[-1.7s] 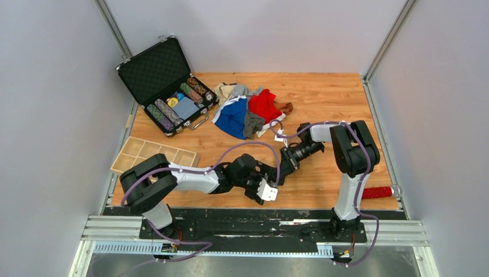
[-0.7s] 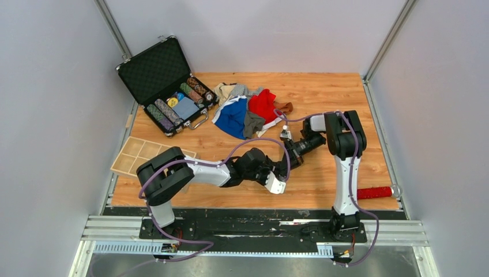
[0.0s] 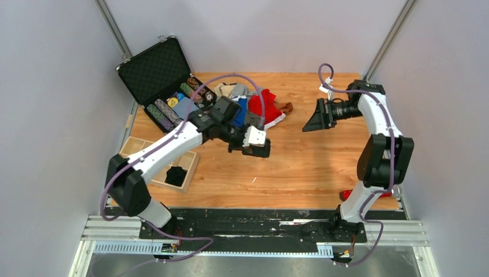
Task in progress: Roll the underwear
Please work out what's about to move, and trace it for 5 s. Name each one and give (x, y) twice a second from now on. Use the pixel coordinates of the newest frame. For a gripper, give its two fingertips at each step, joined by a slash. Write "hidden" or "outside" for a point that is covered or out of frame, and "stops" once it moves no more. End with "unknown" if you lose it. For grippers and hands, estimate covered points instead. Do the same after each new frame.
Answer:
black rolled underwear: (258, 148) (198, 153) (162, 158) (155, 162) (154, 167) (153, 170) stops
robot's left gripper: (254, 151)/(254, 151) (193, 146)/(193, 146) (162, 160)/(162, 160) (154, 162)/(154, 162) (155, 168)/(155, 168) (156, 172)/(156, 172) (156, 174)/(156, 174) (160, 177)/(160, 177) (163, 174)/(163, 174) stops
robot's right gripper: (303, 130)/(309, 129) (304, 136)/(314, 132) (303, 142)/(314, 138) (304, 146)/(315, 142) (304, 147)/(316, 143) (306, 147)/(319, 143) (307, 150)/(320, 147) (307, 151)/(321, 148) (308, 153)/(322, 150) (308, 154)/(322, 150) (309, 159)/(323, 154)

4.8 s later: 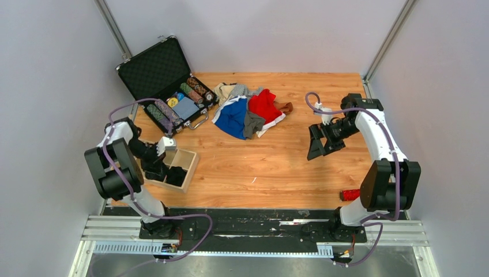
robot's left gripper: (163, 173)/(163, 173) (161, 162)/(163, 170) (153, 151)/(162, 163) (145, 156)/(156, 165) (149, 163)/(157, 170) (155, 168)/(155, 168) (156, 173)/(156, 173) (157, 175)/(157, 175) (148, 169)/(155, 179) (143, 129)/(158, 145) (176, 122)/(193, 123)
robot's right gripper: (308, 158)/(322, 154) (309, 155)/(324, 151) (307, 150)/(320, 146) (306, 151)/(319, 147) (304, 152)/(317, 147) (303, 152)/(317, 148) (302, 153)/(315, 149) (300, 155)/(314, 150) (299, 147)/(311, 141) (296, 136)/(308, 128) (270, 117)/(278, 111)

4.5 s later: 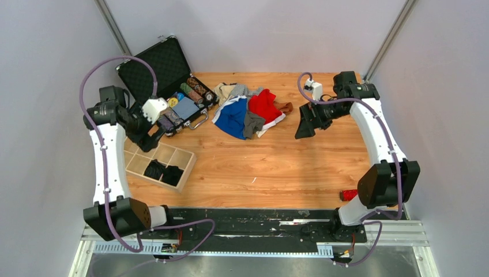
red underwear with white trim: (265, 108) (265, 108) (265, 108) (266, 113) (268, 129) (258, 164) (254, 174) (254, 174) (255, 172) (252, 167) (244, 162)
robot's left gripper: (142, 130)/(157, 146) (175, 121)/(193, 123) (187, 132)/(198, 126) (187, 122)/(197, 120) (199, 114)/(210, 121) (222, 137)/(229, 150) (229, 175)/(225, 192) (246, 180)/(239, 195) (247, 186)/(246, 188) (246, 151)/(246, 151) (233, 131)/(233, 131)
robot's right gripper: (296, 137)/(308, 129) (270, 118)/(278, 111) (274, 113)/(281, 108) (276, 111)/(277, 110) (272, 104)/(273, 104) (289, 127)/(295, 130) (300, 141)/(306, 141) (302, 148)/(309, 148) (302, 150)/(310, 150) (286, 161)/(294, 159) (274, 168)/(285, 166)

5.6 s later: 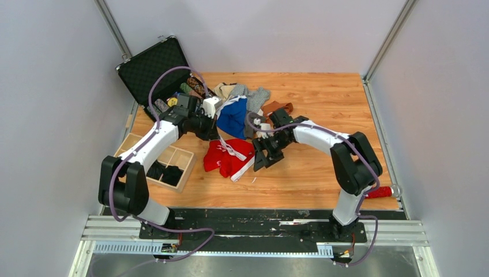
red underwear with white trim: (230, 158) (229, 157) (232, 157) (237, 158) (247, 162) (249, 166) (247, 166) (248, 166) (251, 167) (261, 171) (261, 171)
robot's left gripper: (219, 138)/(219, 138) (219, 132)/(219, 132) (219, 133)/(219, 133) (218, 133)/(218, 133) (216, 134)/(216, 134) (218, 137)/(218, 137) (200, 123)/(212, 126) (200, 154)/(213, 156) (208, 160)/(220, 160) (213, 161)/(225, 162) (196, 113)/(210, 115)
robot's right gripper: (254, 170)/(265, 167) (235, 175)/(244, 170) (235, 175)/(239, 171) (260, 170)/(261, 169) (290, 170)/(290, 169) (302, 169)/(305, 164) (284, 160)/(287, 151) (257, 157)/(260, 140) (278, 159)/(282, 152) (290, 180)/(294, 172) (250, 145)/(249, 137)

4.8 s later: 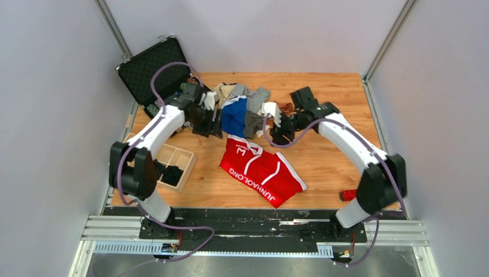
red underwear with white trim: (261, 171) (261, 171) (261, 171) (261, 172) (261, 166) (262, 149) (274, 152) (287, 157) stops
robot's left gripper: (209, 136)/(222, 137) (158, 116)/(175, 114) (158, 126)/(175, 124) (161, 129)/(177, 127) (161, 122)/(177, 122) (187, 125)/(201, 132) (215, 134)/(225, 139) (251, 129)/(259, 133) (265, 123)/(265, 135) (268, 136)/(267, 147) (270, 134)/(270, 142)
robot's right gripper: (271, 145)/(272, 135) (223, 157)/(221, 150) (225, 168)/(221, 161) (224, 165)/(223, 164) (223, 136)/(223, 136) (247, 109)/(247, 108) (295, 133)/(296, 133) (318, 150)/(319, 150) (316, 147)/(317, 146) stops

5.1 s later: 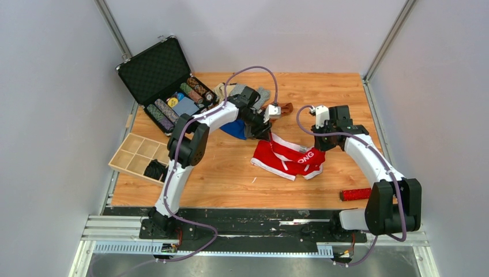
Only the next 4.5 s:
red underwear with white trim: (287, 158) (287, 154) (284, 143) (280, 161) (276, 167) (274, 160) (268, 162) stops
robot's left gripper: (271, 134)/(271, 141) (270, 136)/(270, 136) (245, 117)/(245, 117) (239, 150)/(239, 150) (247, 140)/(247, 140) (241, 137)/(241, 137) (232, 145)/(232, 145) stops
robot's right gripper: (316, 147)/(317, 146) (320, 140)/(321, 140) (321, 109)/(322, 108) (309, 139)/(310, 139) (300, 141)/(311, 143) (304, 146)/(307, 145) (297, 160)/(300, 157) (231, 170)/(230, 164) (221, 183)/(220, 177) (223, 183)/(221, 176)

